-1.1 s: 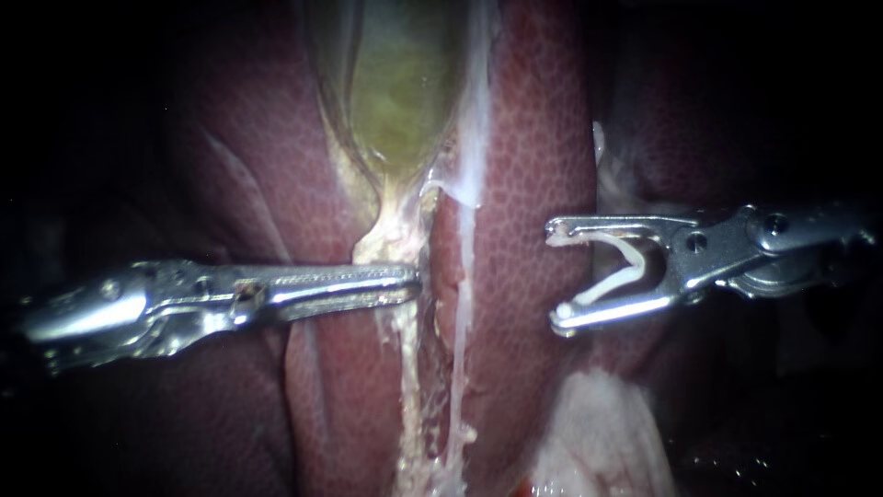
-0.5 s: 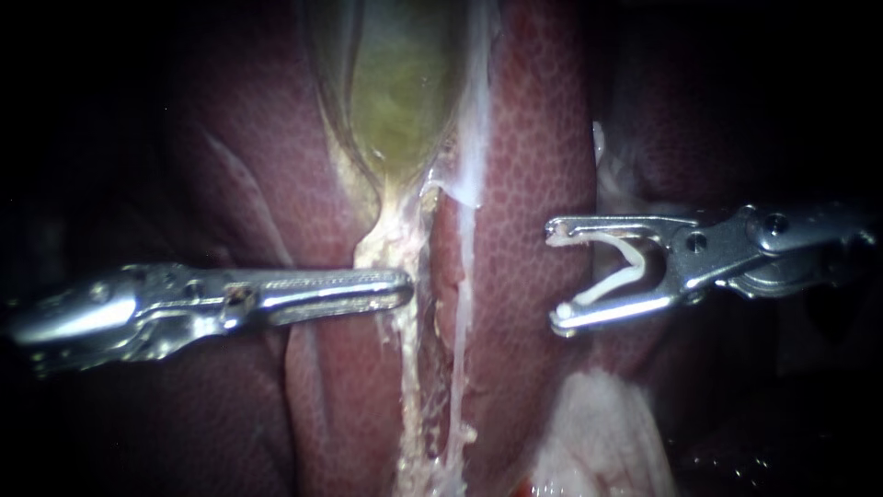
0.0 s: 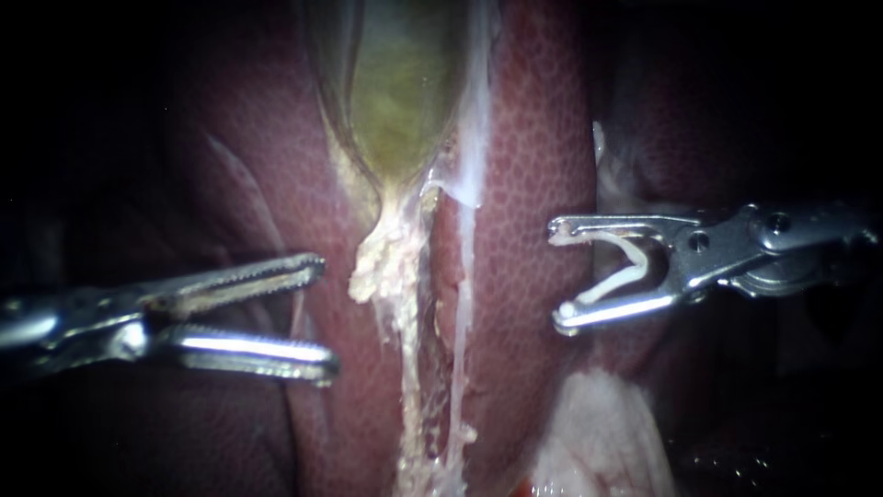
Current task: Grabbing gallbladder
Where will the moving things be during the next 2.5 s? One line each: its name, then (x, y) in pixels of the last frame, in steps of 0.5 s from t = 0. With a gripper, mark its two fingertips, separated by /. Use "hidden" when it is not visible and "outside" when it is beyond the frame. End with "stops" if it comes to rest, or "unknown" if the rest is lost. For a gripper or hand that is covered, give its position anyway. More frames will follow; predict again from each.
left gripper: (323, 265)/(335, 367) (354, 254)/(366, 331) (385, 244)/(397, 294) (402, 250)/(405, 263) (371, 241)/(374, 254) (297, 196)/(301, 211)

